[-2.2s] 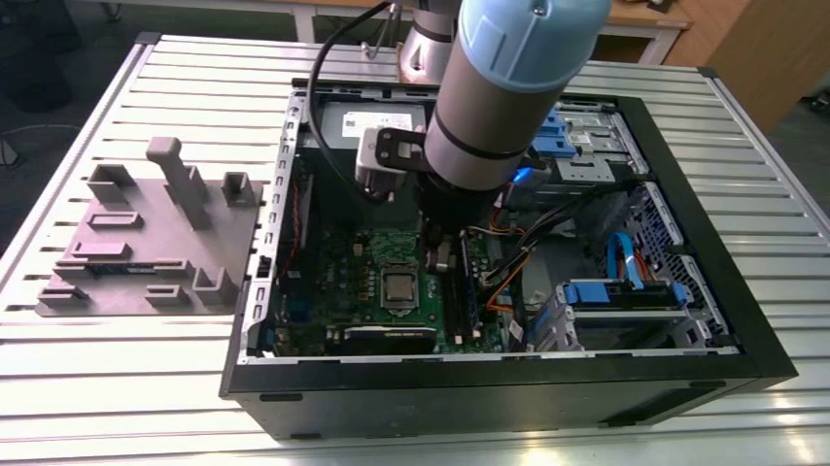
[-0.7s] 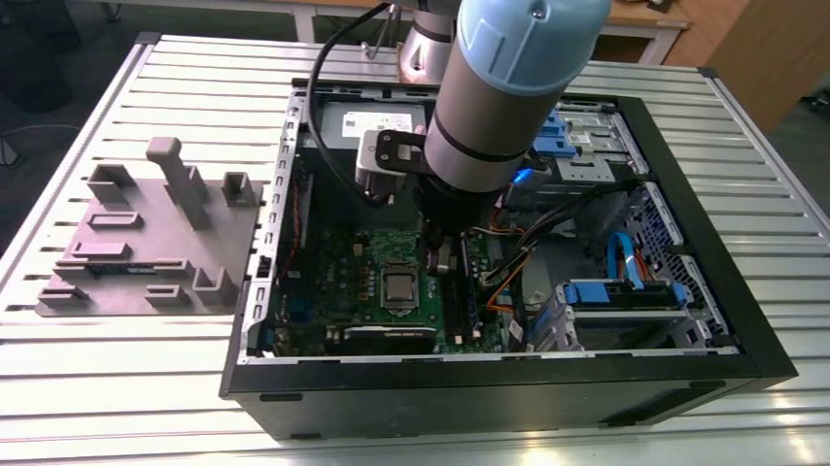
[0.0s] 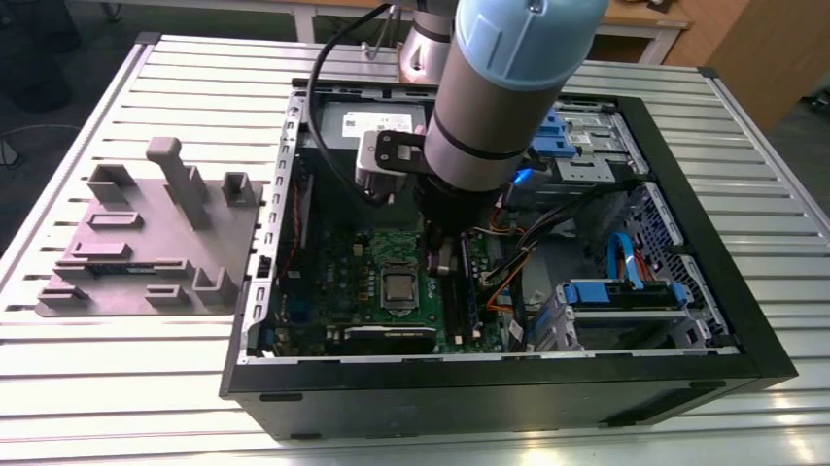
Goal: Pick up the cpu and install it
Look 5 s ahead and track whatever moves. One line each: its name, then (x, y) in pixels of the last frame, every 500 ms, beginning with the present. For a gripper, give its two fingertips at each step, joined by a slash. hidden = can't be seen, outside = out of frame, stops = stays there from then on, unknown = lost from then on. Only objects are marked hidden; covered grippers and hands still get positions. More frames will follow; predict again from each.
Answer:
metal CPU socket lever: (419, 251) (419, 252) (419, 257) (420, 261) (420, 264) (420, 266) (420, 268) (420, 270) stops
gripper: (432, 262)/(432, 262) (432, 269)/(432, 269) (432, 274)/(432, 274) (432, 281)/(432, 281) (432, 288)/(432, 288) (432, 291)/(432, 291) stops

